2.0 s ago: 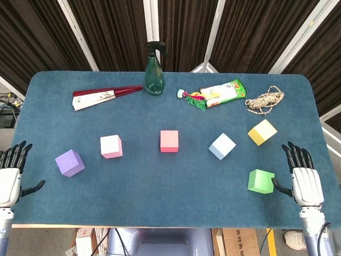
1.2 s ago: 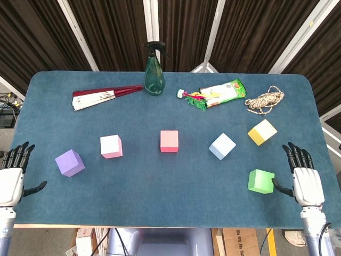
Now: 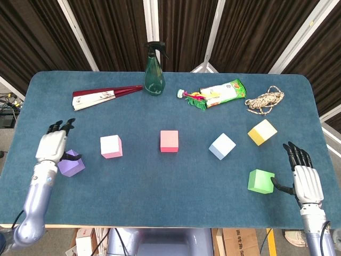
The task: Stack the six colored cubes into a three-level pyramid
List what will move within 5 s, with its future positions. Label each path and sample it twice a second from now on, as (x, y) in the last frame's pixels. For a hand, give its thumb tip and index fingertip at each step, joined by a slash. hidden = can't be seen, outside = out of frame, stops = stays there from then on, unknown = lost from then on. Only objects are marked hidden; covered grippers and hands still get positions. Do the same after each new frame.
pink cube: (111, 147) (111, 147) (111, 147) (112, 147) (125, 144) (141, 137) (150, 139) (150, 141) stops
left hand: (81, 156)/(74, 119) (103, 156)/(101, 122) (108, 157)/(106, 124) (112, 156)/(109, 123) (126, 152)/(126, 118) (141, 146)/(143, 111) (149, 147)/(152, 114) (150, 148)/(152, 116) stops

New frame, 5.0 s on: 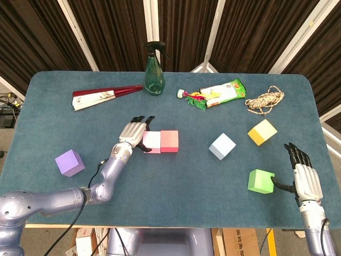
left hand: (151, 150)/(155, 117) (151, 149)/(155, 116) (151, 148)/(155, 116) (152, 149)/(155, 118) (148, 149)/(152, 117) (142, 149)/(145, 117) (151, 151)/(155, 118) (154, 150)/(158, 118) (155, 150)/(159, 117) (152, 151)/(157, 119) (152, 151)/(156, 118)

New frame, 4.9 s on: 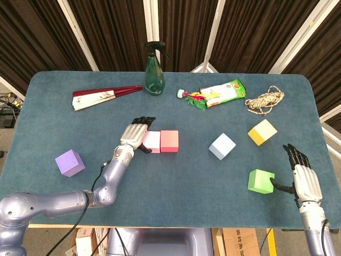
left hand: (151, 151)/(156, 118) (152, 150)/(156, 117) (153, 149)/(156, 117) (149, 151)/(152, 118) (140, 151)/(144, 118) (136, 145)/(140, 113) (141, 145)/(147, 114) (146, 145)/(151, 114) (139, 144)/(144, 112) (114, 144)/(112, 108) (77, 148)/(67, 108)
right hand: (270, 178)/(283, 146) (270, 178)/(283, 146) (270, 178)/(283, 146) (271, 178)/(283, 146) (271, 179)/(284, 146) (271, 179)/(284, 146) (271, 178)/(284, 146) (272, 178)/(285, 146) (272, 179)/(285, 146) (270, 179)/(282, 146) (260, 175)/(269, 141)

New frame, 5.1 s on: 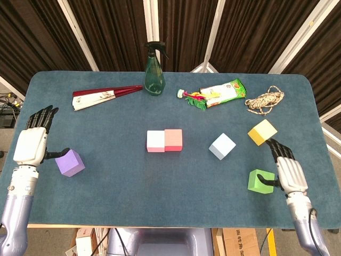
light blue cube: (222, 146) (222, 146) (222, 146) (222, 146) (222, 146) (216, 144) (205, 139) (195, 139) (191, 138) stops
right hand: (258, 174)/(266, 140) (228, 165)/(232, 131) (213, 160)/(216, 129) (214, 153)/(219, 124) (217, 153)/(223, 124) (213, 151)/(214, 122) (204, 149)/(194, 120) (195, 148)/(180, 123) (192, 147)/(175, 122) stops

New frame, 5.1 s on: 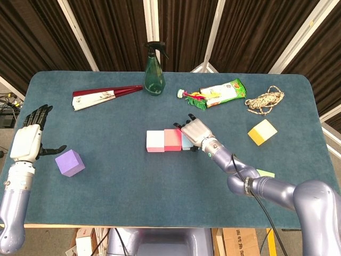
left hand: (66, 146)/(52, 107) (66, 146)/(52, 107) (65, 146)/(51, 107) (65, 146)/(51, 108) (71, 148)/(59, 109) (88, 148)/(80, 110) (127, 153)/(129, 116) (144, 156)/(149, 123) (151, 153)/(155, 121) (154, 150)/(158, 119) (155, 149)/(159, 118)
right hand: (191, 148)/(174, 124) (191, 147)/(175, 123) (193, 149)/(178, 124) (206, 150)/(196, 121) (236, 156)/(235, 123) (245, 161)/(248, 127) (246, 158)/(251, 125) (248, 157)/(255, 124) (246, 158)/(253, 125) stops

